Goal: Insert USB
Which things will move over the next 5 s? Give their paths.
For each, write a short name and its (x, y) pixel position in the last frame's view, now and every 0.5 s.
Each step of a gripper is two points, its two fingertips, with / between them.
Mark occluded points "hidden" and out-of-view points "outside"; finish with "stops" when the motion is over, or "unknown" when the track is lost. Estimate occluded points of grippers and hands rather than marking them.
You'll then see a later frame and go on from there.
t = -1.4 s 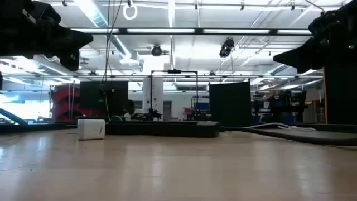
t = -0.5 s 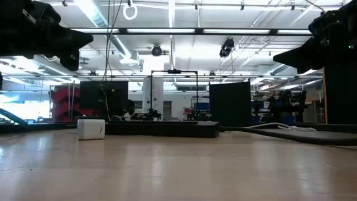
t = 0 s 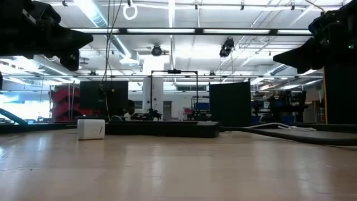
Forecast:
robot's right gripper: (274, 60)/(274, 60) (274, 60)/(274, 60) (274, 60)/(274, 60) (274, 60)/(274, 60) (273, 54)/(273, 54) (273, 54)/(273, 54) (281, 15)/(281, 15) (260, 23)/(259, 25) (228, 47)/(228, 49) (223, 85)/(224, 86) (196, 79)/(198, 80)

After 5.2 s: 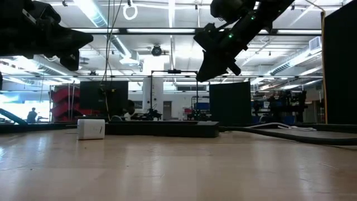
robot's right gripper: (198, 80)/(200, 81) (198, 84)/(201, 86) (195, 85)/(197, 87) (189, 94)/(193, 95) (188, 94)/(197, 98) stops

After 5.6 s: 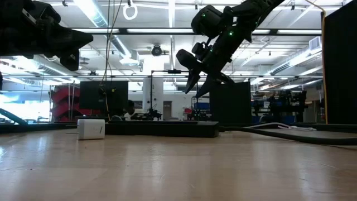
robot's right gripper: (186, 93)/(195, 97) (186, 93)/(195, 97) (186, 93)/(195, 97) (190, 99)/(197, 101) (229, 116)/(234, 115) (227, 121)/(230, 121) (226, 126)/(228, 126) (223, 125)/(225, 124) (219, 128)/(221, 128) (219, 128)/(220, 128) (219, 133)/(221, 133)

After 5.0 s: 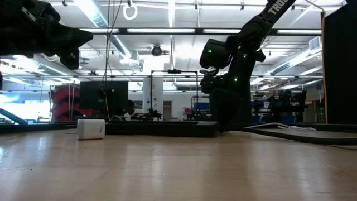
white USB charger: (91, 130) (91, 130) (91, 130) (91, 130) (91, 130) (91, 130) (91, 130) (91, 130) (91, 130) (93, 129) (101, 126)
white USB cable: (269, 127) (269, 127) (230, 118) (204, 93) (203, 88) stops
robot's left gripper: (91, 36)/(91, 36) (91, 35)/(91, 35) (91, 35)/(91, 35) (91, 35)/(91, 35) (91, 35)/(91, 35) (89, 22)/(89, 22) (94, 55)/(94, 54) (105, 82)/(105, 82) (92, 114)/(88, 108) (92, 129)/(86, 126) (96, 139)/(92, 139)
robot's right gripper: (219, 133)/(221, 133) (220, 133)/(221, 133) (189, 88)/(189, 88) (191, 35)/(191, 35) (187, 25)/(187, 25) (186, 24)/(186, 24) (186, 27)/(186, 27) stops

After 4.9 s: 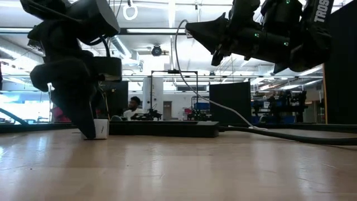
white USB charger: (95, 129) (124, 113) (133, 68) (139, 30) (137, 22) (131, 17) (124, 22) (125, 24) (125, 22) stops
white USB cable: (201, 89) (202, 88) (190, 83) (178, 79) (170, 81) stops
robot's left gripper: (95, 139)/(92, 139) (131, 117)/(129, 115) (151, 58)/(150, 52) (148, 35)/(146, 28) (148, 29)/(146, 22) (137, 23)/(135, 15) (135, 27)/(133, 20) (136, 32)/(134, 25) (135, 29)/(133, 21) stops
robot's right gripper: (185, 28)/(185, 28) (186, 24)/(186, 24) outside outside outside outside outside (127, 5)/(127, 5) (126, 3)/(126, 3) (125, 6)/(125, 6) (127, 11)/(127, 11)

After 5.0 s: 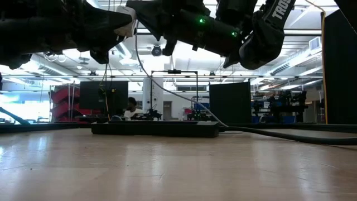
white USB charger: (123, 21) (117, 34) (112, 46) (105, 51) (94, 56) (94, 58) (94, 60) (93, 63) (94, 63) (94, 65) (95, 73)
white USB cable: (170, 83) (156, 96) (142, 109) (153, 124) (156, 127) stops
robot's left gripper: (135, 27)/(133, 20) (128, 39)/(125, 32) (122, 53)/(119, 47) (117, 57)/(111, 51) (103, 65)/(95, 58) (105, 66)/(97, 59) (104, 69)/(97, 62) (104, 72)/(97, 66) (104, 73)/(96, 67) (104, 74)/(96, 67) (105, 81)/(98, 76)
robot's right gripper: (127, 11)/(127, 11) (124, 18)/(124, 18) (124, 24)/(124, 25) (124, 55)/(124, 55) (153, 82)/(151, 86) (151, 114)/(148, 113) (144, 129)/(142, 125) (145, 143)/(143, 139) (154, 146)/(152, 142) (148, 112)/(146, 110) (147, 111)/(144, 108)

